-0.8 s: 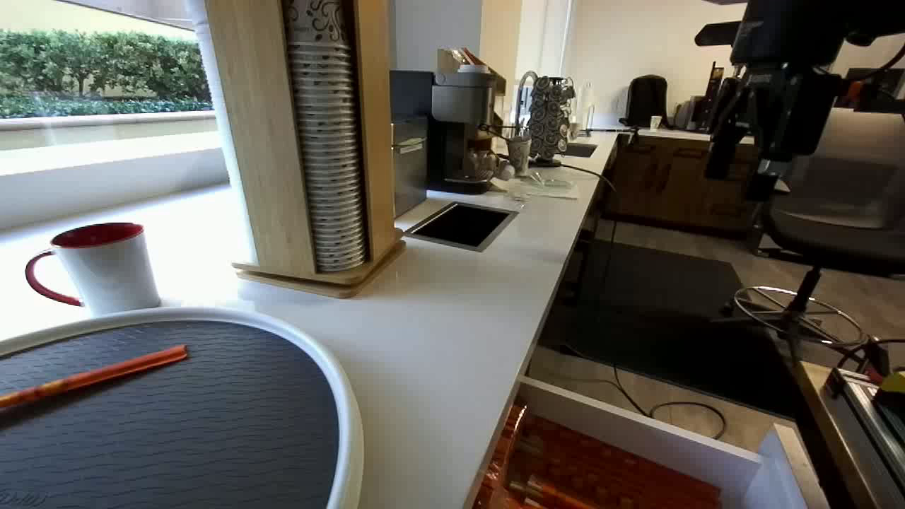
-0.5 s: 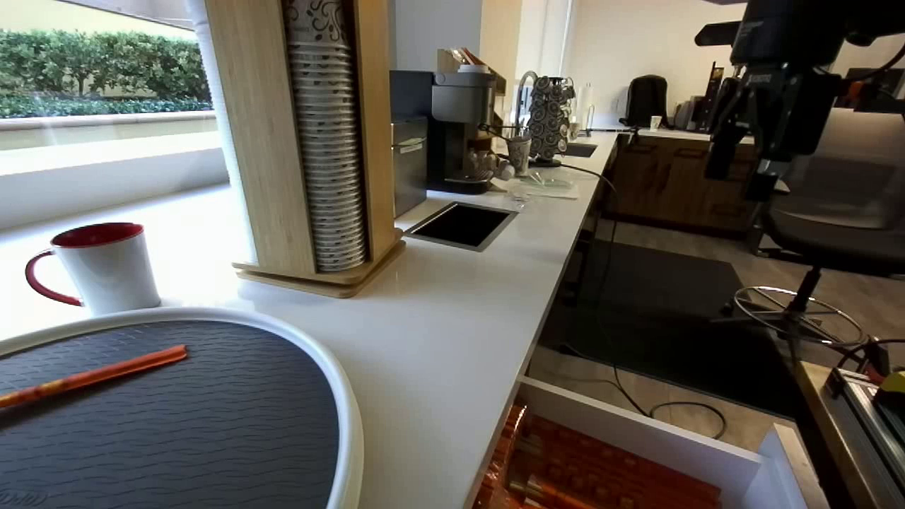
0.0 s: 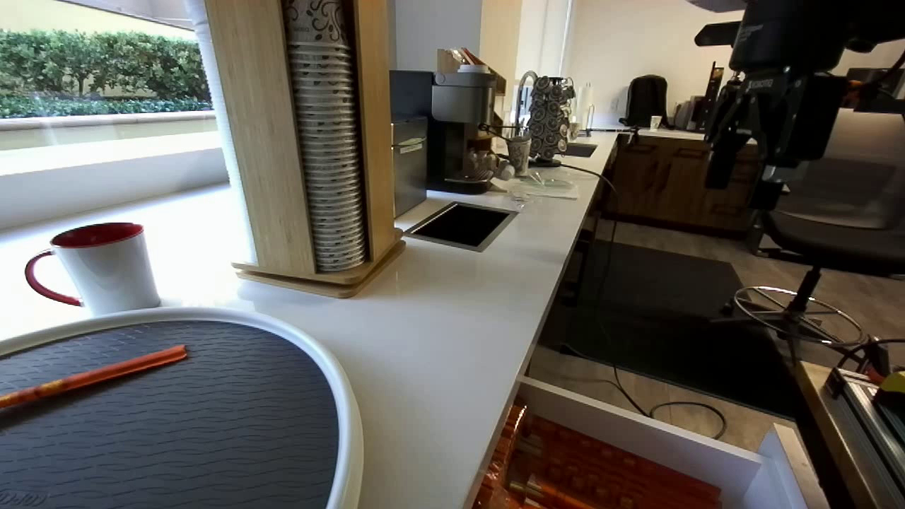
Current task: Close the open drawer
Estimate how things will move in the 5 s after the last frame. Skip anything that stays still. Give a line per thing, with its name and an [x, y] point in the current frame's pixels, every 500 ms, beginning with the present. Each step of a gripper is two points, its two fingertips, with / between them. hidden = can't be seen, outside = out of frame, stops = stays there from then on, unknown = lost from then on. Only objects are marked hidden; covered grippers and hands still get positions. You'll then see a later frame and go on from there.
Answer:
white drawer with dark wooden front: [643, 467] [643, 467] [643, 467] [643, 467] [643, 467] [643, 467] [643, 467] [636, 466] [619, 464] [587, 461] [549, 454]
gripper: [714, 188]/[754, 208] [767, 325]/[868, 364] [831, 422]/outside [830, 421]/outside [874, 472]/outside outside outside outside outside outside [640, 470]/[640, 471]

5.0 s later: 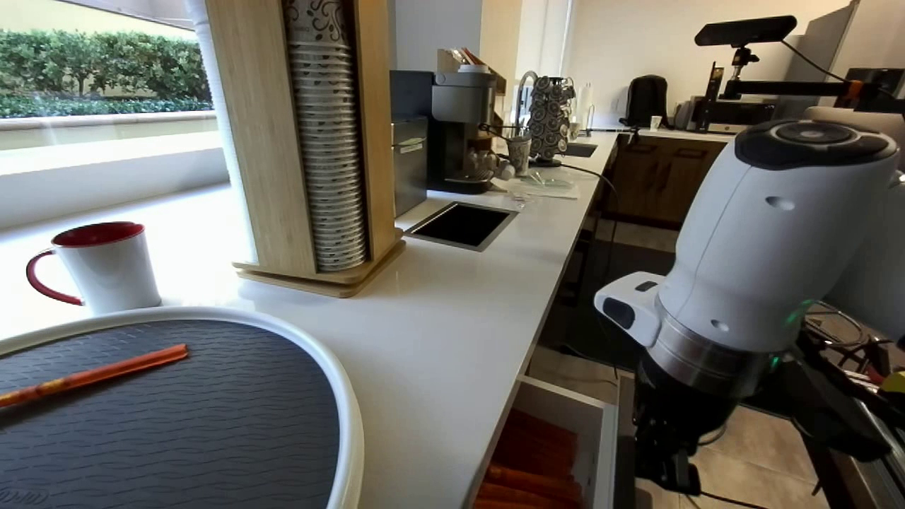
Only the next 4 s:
white drawer with dark wooden front: [549, 454] [540, 453] [531, 451] [517, 449] [502, 450] stops
gripper: [640, 470]/[640, 471] [636, 466]/[636, 467] [607, 439]/[607, 440] [565, 422]/[565, 423] [526, 411]/[526, 411] [521, 414]/[521, 414] [523, 418]/[523, 418] [602, 443]/[603, 459] [599, 384]/[600, 438]

